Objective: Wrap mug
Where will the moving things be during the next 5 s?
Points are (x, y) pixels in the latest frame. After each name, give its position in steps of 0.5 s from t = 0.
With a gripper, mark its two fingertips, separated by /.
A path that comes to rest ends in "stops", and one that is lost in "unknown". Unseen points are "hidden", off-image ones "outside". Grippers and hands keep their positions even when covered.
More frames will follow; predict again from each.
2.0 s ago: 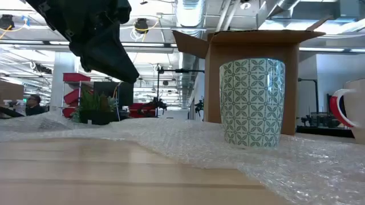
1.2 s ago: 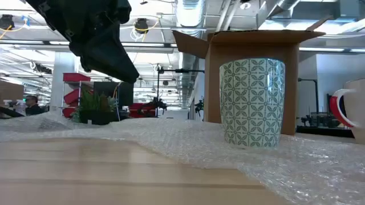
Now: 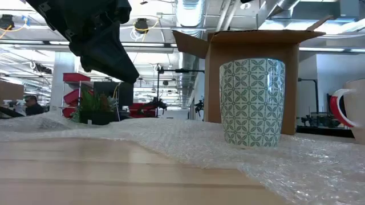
green patterned mug: (252, 102) (252, 102) (252, 102) (252, 102) (252, 102) (252, 102) (251, 101) (249, 76) (264, 83) (263, 98) (246, 74)
bubble wrap sheet: (251, 147) (251, 147) (251, 147) (251, 147) (251, 147) (251, 147) (251, 147) (251, 147) (251, 147) (250, 148) (244, 151)
left gripper: (137, 77)/(132, 81) (137, 77)/(132, 81) (137, 77)/(132, 81) (137, 77)/(132, 81) (137, 77)/(132, 81) (137, 77)/(132, 81) (137, 77)/(132, 81) (138, 75)/(133, 78) (137, 64)/(132, 64) (128, 64)/(124, 65) (120, 76)/(116, 79)
right gripper: (242, 3)/(246, 1) (237, 6)/(241, 4) (232, 9)/(236, 7) (241, 7)/(248, 3) (269, 28)/(267, 22) (289, 66)/(265, 65) (270, 86)/(261, 81) (264, 63)/(260, 57) (278, 71)/(274, 66) (270, 87)/(267, 80) (241, 55)/(242, 50)

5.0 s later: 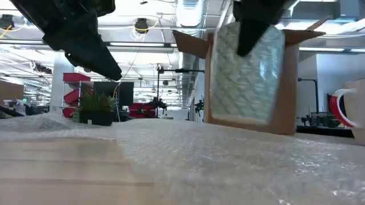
green patterned mug: (246, 74) (236, 103) (227, 102) stops
bubble wrap sheet: (244, 151) (244, 151) (237, 153) (235, 154) (235, 153) (235, 152) (235, 151) (233, 141) (230, 130) (229, 122) (228, 117)
second bubble wrap sheet: (97, 128) (97, 128) (97, 128) (97, 128) (97, 128) (97, 128) (97, 129) (102, 115) (109, 99) (115, 86) (118, 80)
left gripper: (120, 76)/(116, 79) (120, 76)/(116, 79) (120, 78)/(116, 80) (127, 73)/(122, 76) (132, 85)/(132, 88) (136, 103)/(142, 104) (140, 121)/(153, 120) (168, 86)/(172, 85) (182, 50)/(186, 48) (187, 25)/(190, 23) (181, 9)/(184, 9)
right gripper: (241, 55)/(242, 50) (230, 93)/(232, 87) (219, 69)/(228, 65) (318, 28)/(315, 19) (348, 30)/(341, 20) (354, 42)/(346, 35) (359, 55)/(351, 49) (347, 58)/(341, 51) (326, 60)/(321, 54) (310, 54)/(306, 48) (310, 25)/(307, 20)

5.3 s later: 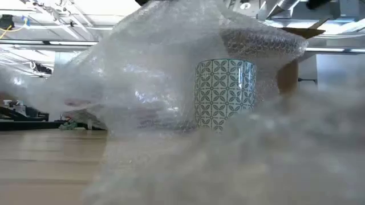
bubble wrap sheet: (228, 114) (228, 112) (228, 112) (230, 114) (233, 121) (235, 118) (232, 123) (231, 125) (231, 124) (231, 114) (231, 111)
second bubble wrap sheet: (120, 77) (121, 74) (121, 74) (123, 81) (117, 105) (114, 110) (112, 114) (111, 115) (111, 115) (110, 119) (109, 120)
left gripper: (177, 0)/(180, 0) outside outside (173, 2)/(177, 0) (154, 24)/(149, 16) (131, 54)/(119, 26) (137, 41)/(111, 50) (114, 58)/(95, 52) (128, 84)/(121, 79) (157, 26)/(151, 30) (130, 61)/(125, 64)
right gripper: (310, 8)/(308, 3) (282, 18)/(286, 9) (262, 9)/(268, 14) (259, 3)/(266, 7) (322, 0)/(328, 3) (358, 9)/(363, 20) (361, 25)/(357, 22) (363, 34)/(357, 27) (325, 60)/(329, 55) (305, 25)/(312, 27) (325, 44)/(331, 49)

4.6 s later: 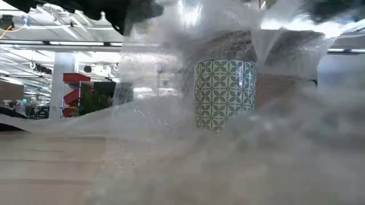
bubble wrap sheet: (231, 111) (231, 111) (226, 126) (224, 129) (224, 129) (225, 128) (230, 122) (227, 122) (222, 124) (220, 125) (220, 125)
left gripper: (162, 10)/(155, 15) (123, 74)/(117, 76) (77, 44)/(61, 33) (72, 78)/(76, 67) (94, 62)/(97, 83) (108, 67)/(105, 83) (142, 55)/(142, 75) (127, 68)/(131, 79) (101, 88)/(107, 87) (78, 95)/(83, 82) (61, 83)/(58, 58)
right gripper: (303, 14)/(311, 18) (331, 51)/(336, 57) (359, 56)/(359, 46) (340, 76)/(328, 59) (335, 85)/(322, 69) (327, 83)/(317, 65) (323, 71)/(318, 61) (317, 82)/(315, 72) (309, 98)/(311, 88) (307, 108)/(310, 97) (313, 108)/(315, 97)

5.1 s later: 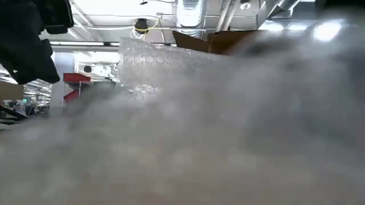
bubble wrap sheet: (220, 125) (220, 125) (221, 123) (222, 120) (220, 118) (220, 122) (221, 122) (222, 122) (222, 125) (225, 118) (224, 118)
left gripper: (57, 81)/(52, 54) (106, 55)/(54, 64) (110, 49)/(56, 60) (110, 35)/(56, 54) (94, 0)/(66, 17) stops
right gripper: (314, 108)/(317, 97) (285, 16)/(277, 9) (246, 37)/(244, 32) (217, 60)/(224, 60) (246, 39)/(251, 36) (224, 77)/(230, 77) (221, 83)/(228, 83) (225, 13)/(229, 9) (222, 85)/(229, 85) (229, 48)/(236, 47) (240, 48)/(246, 46)

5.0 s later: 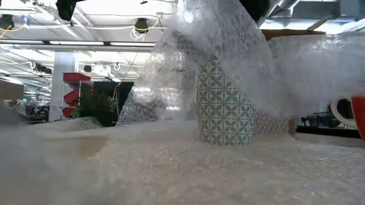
bubble wrap sheet: (224, 118) (220, 129) (220, 127) (220, 126) (217, 125) (215, 125) (212, 125) stops
left gripper: (96, 0)/(66, 20) (96, 0)/(66, 20) (96, 0)/(66, 20) (96, 0)/(66, 20) (105, 0)/(74, 20) (117, 0)/(84, 20) (128, 0)/(94, 20) (158, 0)/(118, 21) (183, 10)/(139, 31) (193, 22)/(148, 43) (194, 20)/(148, 39)
right gripper: (240, 48)/(246, 46) (222, 88)/(229, 88) (281, 83)/(279, 77) (339, 78)/(329, 66) (312, 70)/(307, 61) (264, 61)/(266, 58) (216, 52)/(225, 55) (224, 64)/(233, 67) (228, 70)/(237, 74) (230, 72)/(238, 75) (235, 77)/(243, 79)

